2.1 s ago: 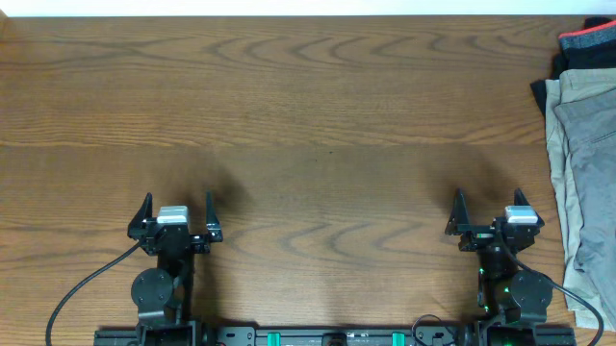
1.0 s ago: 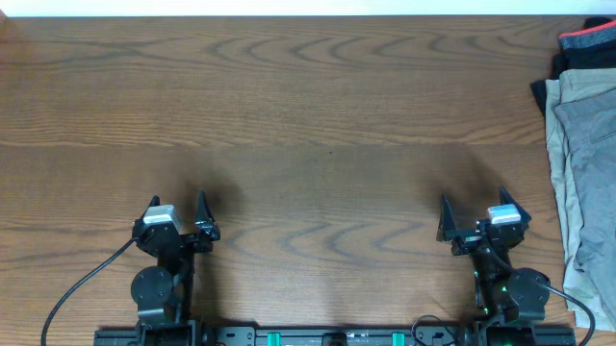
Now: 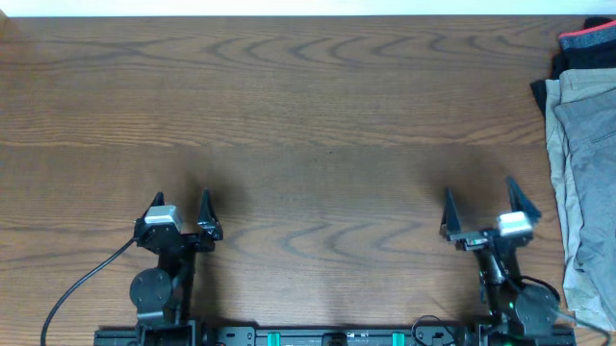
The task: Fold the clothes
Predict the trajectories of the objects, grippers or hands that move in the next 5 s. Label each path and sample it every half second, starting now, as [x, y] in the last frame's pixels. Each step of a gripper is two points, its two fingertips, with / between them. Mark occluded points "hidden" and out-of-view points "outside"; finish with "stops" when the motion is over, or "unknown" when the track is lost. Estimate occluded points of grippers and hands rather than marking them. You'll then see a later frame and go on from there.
robot's left gripper: [161, 195]/[205, 193] [146, 162]/[193, 158] [159, 132]/[203, 125] [155, 123]/[207, 114] [152, 135]/[204, 125] [150, 134]/[202, 123] [156, 133]/[196, 125] [150, 135]/[202, 124] [148, 127]/[201, 119] stops
robot's right gripper: [447, 188]/[505, 177] [449, 156]/[508, 142] [417, 111]/[459, 99] [468, 74]/[510, 86] [511, 97]/[546, 116] [520, 111]/[553, 129] [517, 113]/[548, 131] [510, 112]/[553, 136] [536, 108]/[584, 124] [549, 135]/[585, 152] [575, 143]/[585, 148]

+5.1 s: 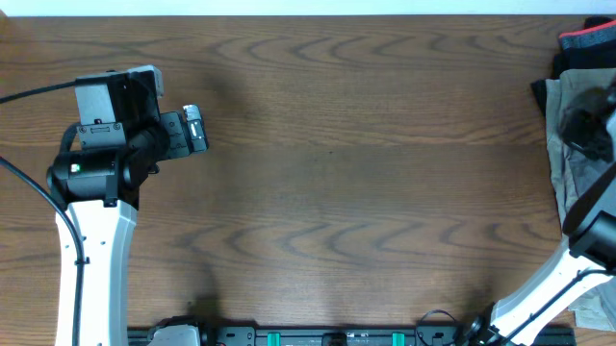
grey shorts: [597, 187] [599, 187] [599, 187] hidden hidden [500, 135] [464, 133] [418, 130] [416, 119] [379, 119] [316, 131]
robot's left gripper: [148, 127]/[201, 120] [148, 128]/[201, 120] [148, 128]/[201, 120] [148, 128]/[201, 120] [148, 127]/[201, 119] [122, 121]/[177, 109] [93, 128]/[154, 113] [106, 128]/[164, 114] [109, 127]/[166, 114] [109, 127]/[166, 114] [112, 134]/[168, 120]
robot's right gripper: [582, 147]/[589, 152] [589, 150]/[598, 160] [591, 155]/[596, 160] outside outside [510, 29]/[510, 29] [344, 76]/[344, 76] [336, 66]/[336, 66] [427, 1]/[427, 1] [286, 67]/[289, 66] [299, 79]/[318, 72]

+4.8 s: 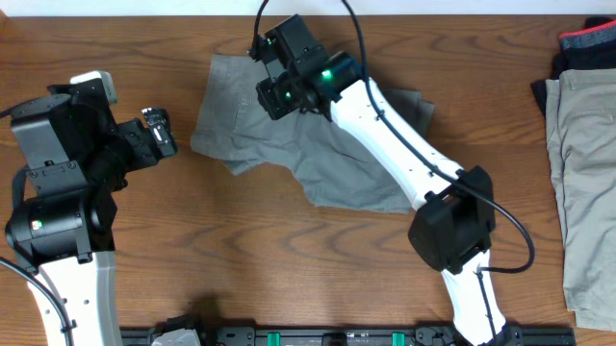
grey shorts: [316, 131] [316, 131] [316, 131] [316, 131] [316, 131] [316, 131] [316, 131] [316, 131] [316, 131] [329, 158] [328, 143]
robot's left gripper: [109, 127]/[166, 114] [121, 136]/[174, 121] [155, 87]/[193, 77] [176, 64]/[208, 58] [202, 64]/[232, 61] [207, 77]/[229, 73] [200, 70]/[209, 69] [196, 122]/[208, 118] [213, 159]/[213, 159] [193, 205]/[193, 204] [203, 137]/[212, 135]
robot's right gripper: [264, 98]/[277, 92] [396, 49]/[420, 51] [415, 63]/[438, 68] [399, 81]/[420, 85] [384, 94]/[403, 97] [385, 97]/[401, 100] [387, 98]/[402, 101] [412, 99]/[418, 100] [392, 137]/[392, 137] [402, 195]/[402, 195] [403, 144]/[403, 144]

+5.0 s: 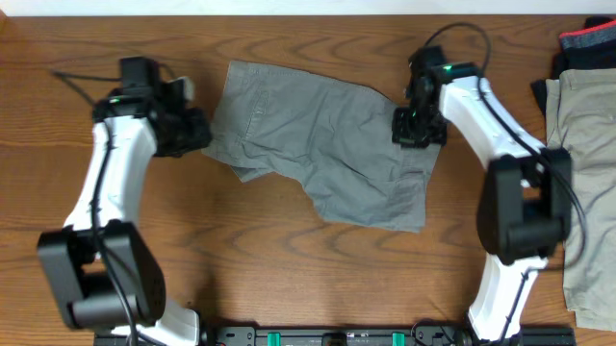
grey shorts: [328, 143] [318, 156] [307, 164] stops
robot's left gripper: [203, 137]/[212, 135] [233, 177]/[234, 177] [200, 198]/[208, 196] [154, 117]/[192, 105] [166, 103]/[199, 96] [180, 109]/[207, 104] [203, 110]/[207, 109] [191, 98]/[194, 97] [188, 92]/[191, 91] stops
robot's right gripper: [403, 144]/[403, 144] [410, 111]/[410, 111] [413, 104]/[413, 104] [403, 97]/[423, 101] [403, 98]/[421, 102] [401, 99]/[418, 102] [404, 100]/[419, 102] [402, 108]/[413, 110] [391, 121]/[399, 122] [400, 117]/[408, 119] [393, 126]/[402, 128]

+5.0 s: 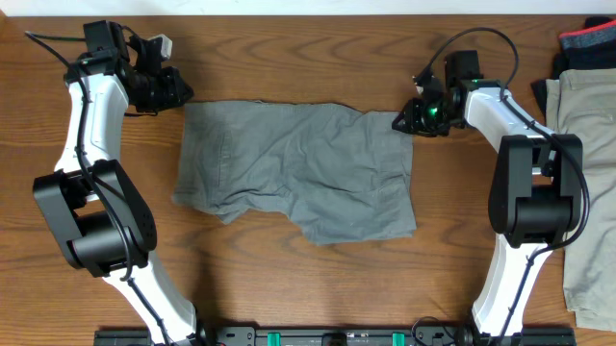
grey shorts: [302, 166] [297, 167] [297, 167] [298, 167] [299, 163] [299, 163] [299, 163] [300, 163] [300, 133] [308, 104] [296, 121]
robot's left gripper: [188, 92]/[192, 92] [187, 93]/[192, 92] [187, 93]/[192, 92] [179, 95]/[198, 91] [164, 98]/[190, 94] [171, 112]/[190, 107] [186, 113]/[193, 111] [188, 108]/[189, 108] [157, 68]/[158, 68] [122, 55]/[124, 55] [80, 67]/[83, 68]
robot's right gripper: [393, 126]/[402, 128] [387, 125]/[393, 127] [388, 122]/[392, 123] [387, 124]/[387, 124] [393, 107]/[393, 107] [393, 107]/[393, 107] [394, 107]/[394, 107] [395, 108]/[395, 108] [436, 82]/[436, 82] [493, 56]/[493, 56] [594, 28]/[594, 28]

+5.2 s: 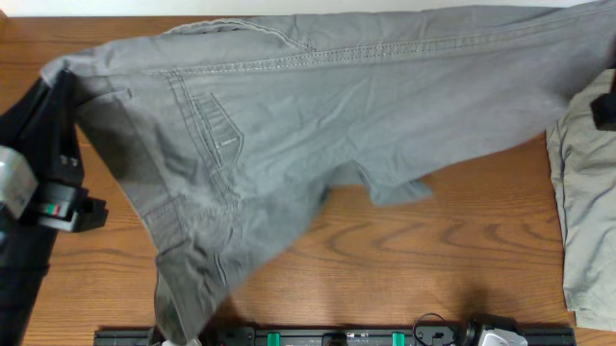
grey shorts: [289, 133] [306, 125] [301, 88] [295, 91] [298, 85] [327, 71] [307, 107] [225, 116] [199, 130] [210, 146] [197, 111]
robot's left gripper: [63, 73]/[66, 74] [72, 28]/[74, 29] outside [166, 0]/[167, 0] [157, 0]/[157, 0] [76, 24]/[78, 24] [60, 40]/[63, 41] outside [50, 4]/[53, 5] outside outside
robot's right gripper: outside [566, 11]/[566, 11] outside [442, 6]/[442, 6] [440, 15]/[440, 15] outside outside outside outside [450, 73]/[468, 67] [365, 123]/[377, 104]

